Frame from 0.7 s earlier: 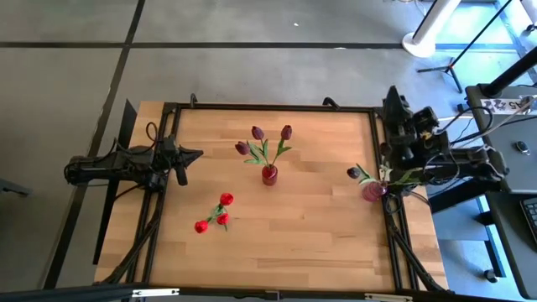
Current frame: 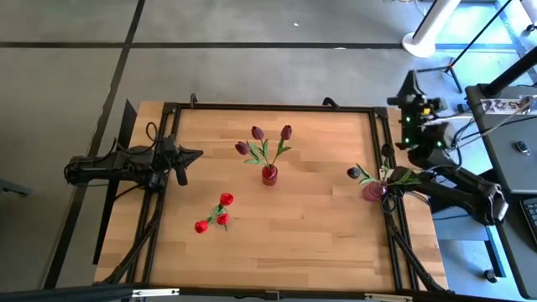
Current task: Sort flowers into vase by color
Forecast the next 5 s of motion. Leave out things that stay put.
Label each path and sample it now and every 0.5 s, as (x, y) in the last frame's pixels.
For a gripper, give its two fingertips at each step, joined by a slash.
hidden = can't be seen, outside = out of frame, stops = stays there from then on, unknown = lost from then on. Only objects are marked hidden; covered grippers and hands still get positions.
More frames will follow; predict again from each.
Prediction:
robot's left gripper: (203, 153)/(203, 153) (202, 150)/(202, 150) (202, 151)/(202, 151) (202, 149)/(202, 149) (204, 154)/(204, 154) (207, 155)/(207, 155) (207, 175)/(207, 175) (210, 183)/(210, 183) stops
robot's right gripper: (412, 68)/(413, 68) (414, 91)/(416, 91) (412, 97)/(413, 97) (383, 109)/(384, 109) (365, 119)/(366, 119) stops

